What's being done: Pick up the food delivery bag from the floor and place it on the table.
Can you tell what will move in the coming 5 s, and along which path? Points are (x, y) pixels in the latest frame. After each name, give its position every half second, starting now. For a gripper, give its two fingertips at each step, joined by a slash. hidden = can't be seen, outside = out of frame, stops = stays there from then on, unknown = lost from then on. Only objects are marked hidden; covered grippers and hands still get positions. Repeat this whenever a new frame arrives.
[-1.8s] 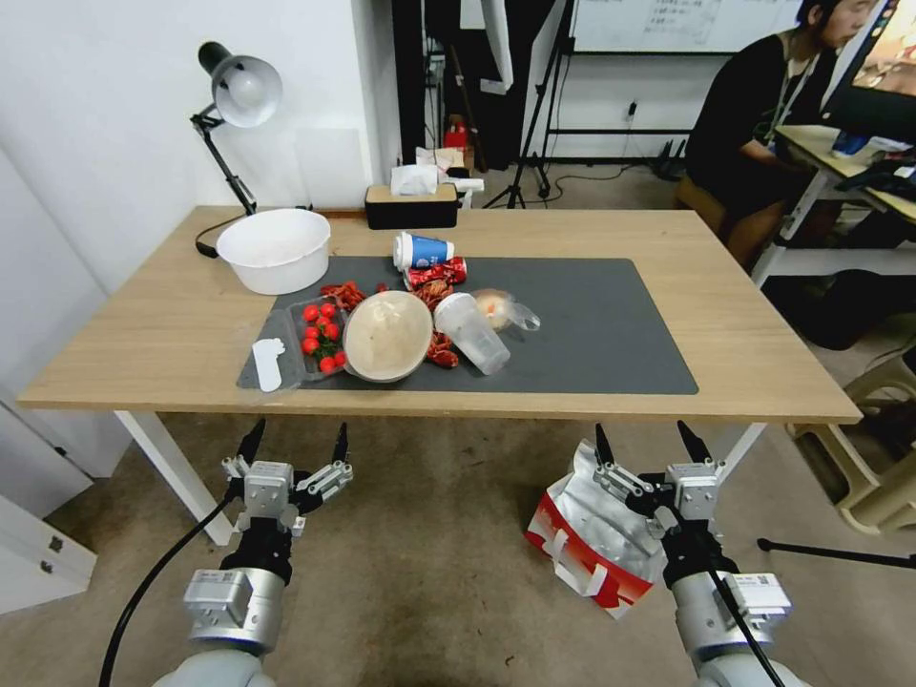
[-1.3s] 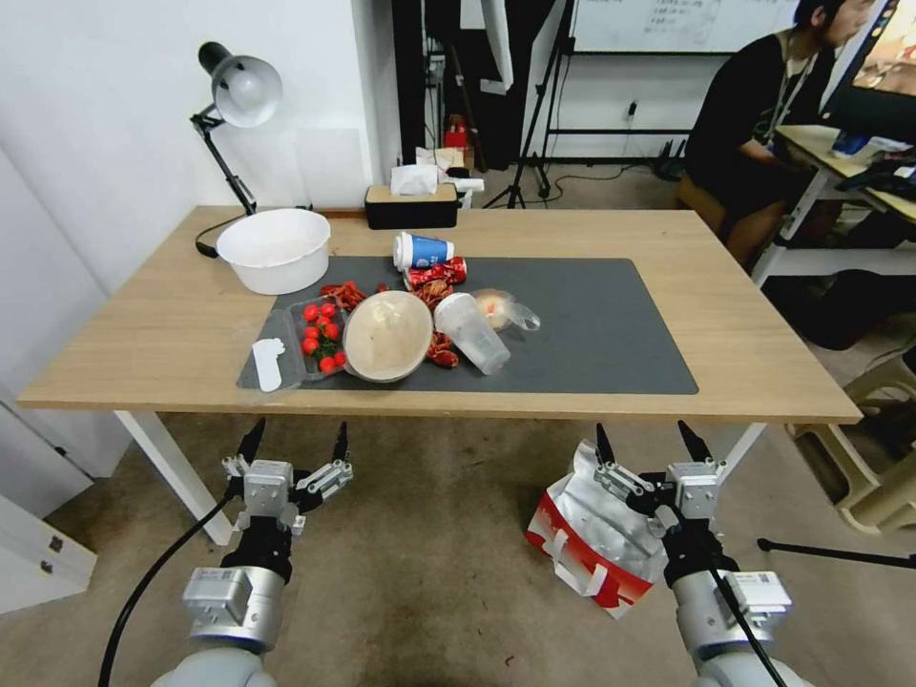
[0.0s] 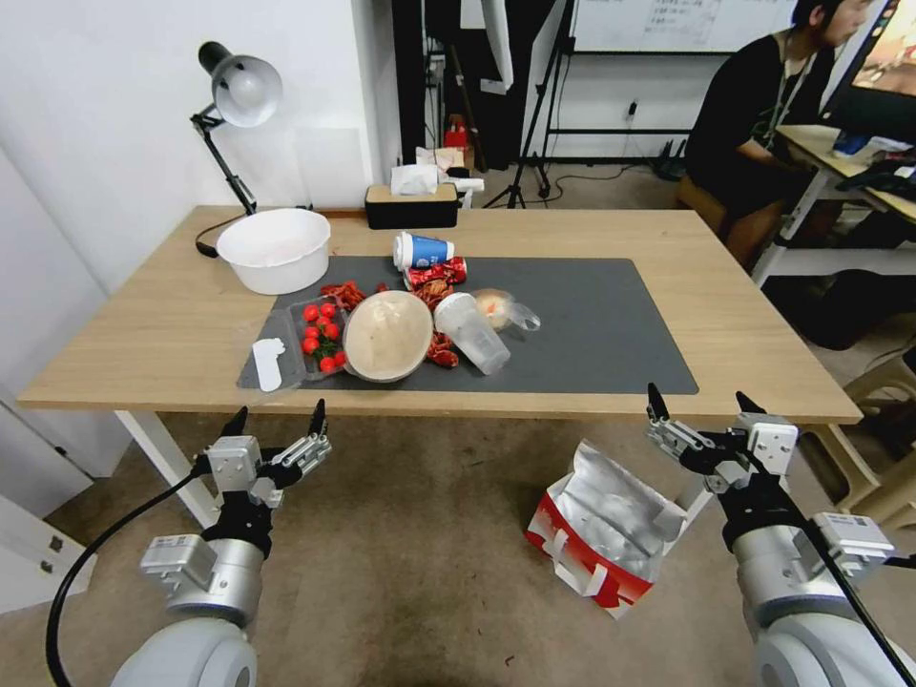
red and white food delivery bag: (604, 531) (606, 529) (608, 527) (610, 524) (613, 520) (615, 516) (617, 512) (619, 508) (622, 505) (623, 501) (624, 497)

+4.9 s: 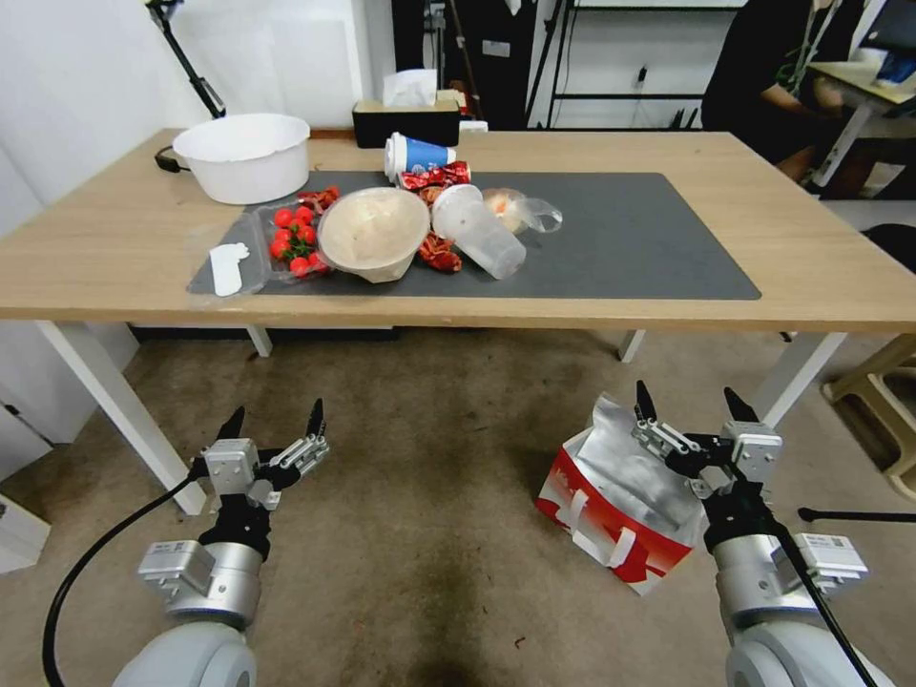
red and white food delivery bag: (624, 498) (626, 494) (628, 489) (630, 484) (633, 480) (636, 475) (640, 469) (643, 465) (646, 461) stops

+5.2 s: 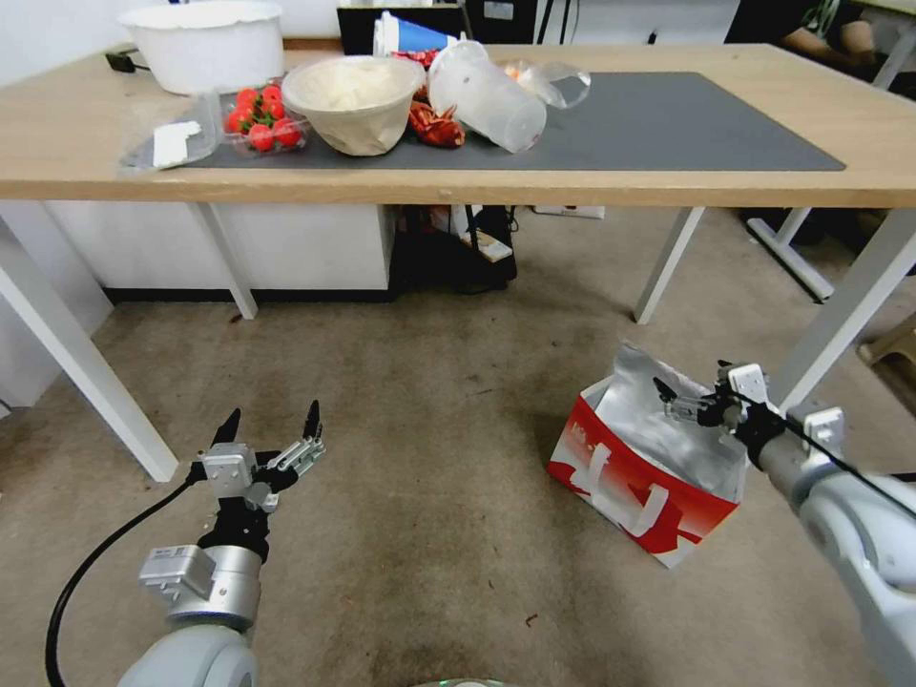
red and white food delivery bag: (651, 459) (651, 459) (651, 459) (651, 459) (649, 456) (648, 453) (637, 465) (618, 478) (605, 496) (598, 522) (598, 529)
robot's left gripper: (243, 410)/(318, 401) (237, 414)/(312, 404) (236, 418)/(309, 407) (232, 420)/(305, 408) (230, 424)/(304, 412) (230, 424)/(303, 411) (232, 422)/(306, 409) (233, 419)/(307, 407) (235, 414)/(309, 403) stops
robot's right gripper: (722, 365)/(657, 381) (721, 336)/(669, 361) (688, 332)/(648, 362) (670, 354)/(639, 383) (663, 374)/(645, 391) (655, 383)/(654, 383) (628, 373)/(628, 373) (607, 368)/(607, 368) (586, 360)/(586, 360) (571, 381)/(571, 381) (572, 387)/(572, 387)

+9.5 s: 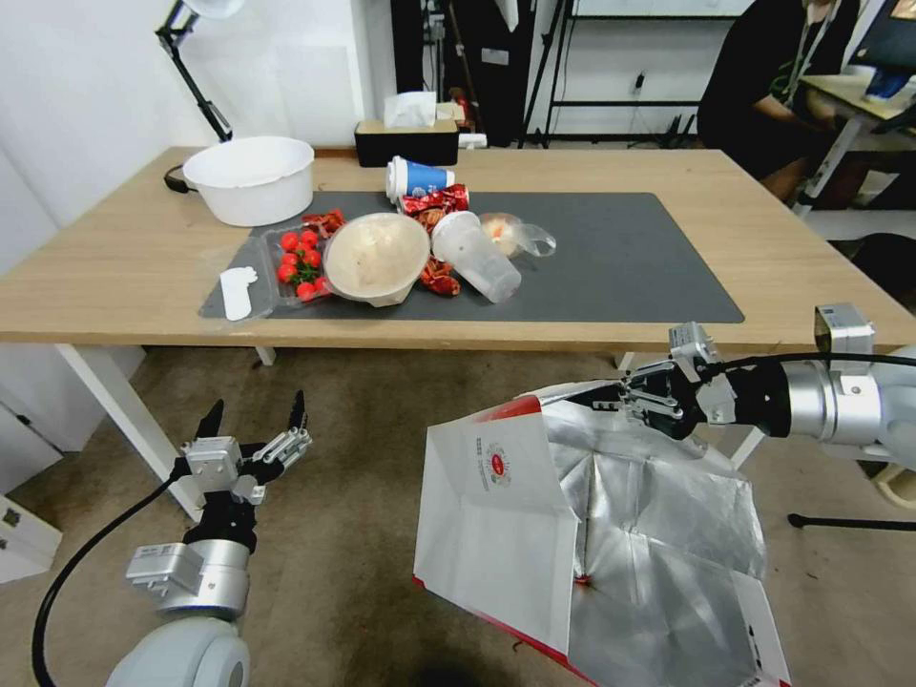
red and white food delivery bag: (595, 541) (596, 541) (597, 541) (597, 541) (595, 541) (597, 541) (597, 540) (596, 543) (594, 541) (587, 507) (592, 357)
robot's right gripper: (566, 396)/(566, 396) (567, 396)/(567, 396) (567, 396)/(567, 396) (567, 397)/(567, 397) (566, 398)/(566, 398) (567, 397)/(567, 397) (567, 397)/(567, 397) (567, 400)/(567, 400) (566, 402)/(566, 402) (564, 403)/(564, 403) (578, 323)/(578, 323)

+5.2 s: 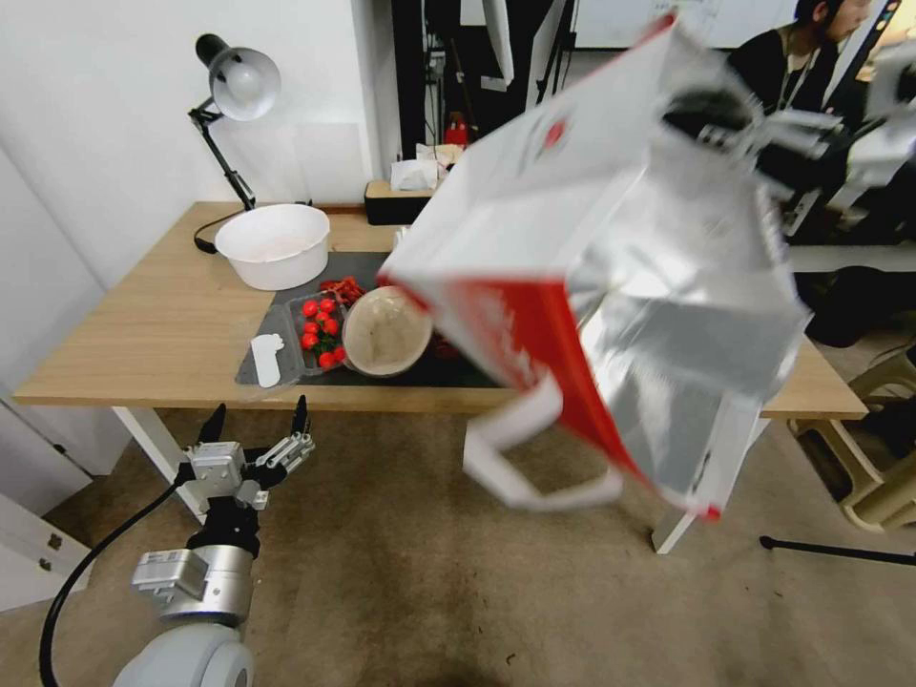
red and white food delivery bag: (598, 272) (635, 266) (671, 260) (687, 253) (668, 250) (673, 245) (675, 242) (662, 238) (640, 235) stops
robot's right gripper: (608, 223)/(608, 223) (767, 87)/(767, 87) (776, 147)/(776, 147) (761, 188)/(761, 188) (751, 208)/(751, 208) (769, 206)/(769, 206) (776, 199)/(774, 198) (811, 186)/(770, 173) (814, 152)/(755, 135) (763, 169)/(719, 170) (650, 296)/(592, 334)

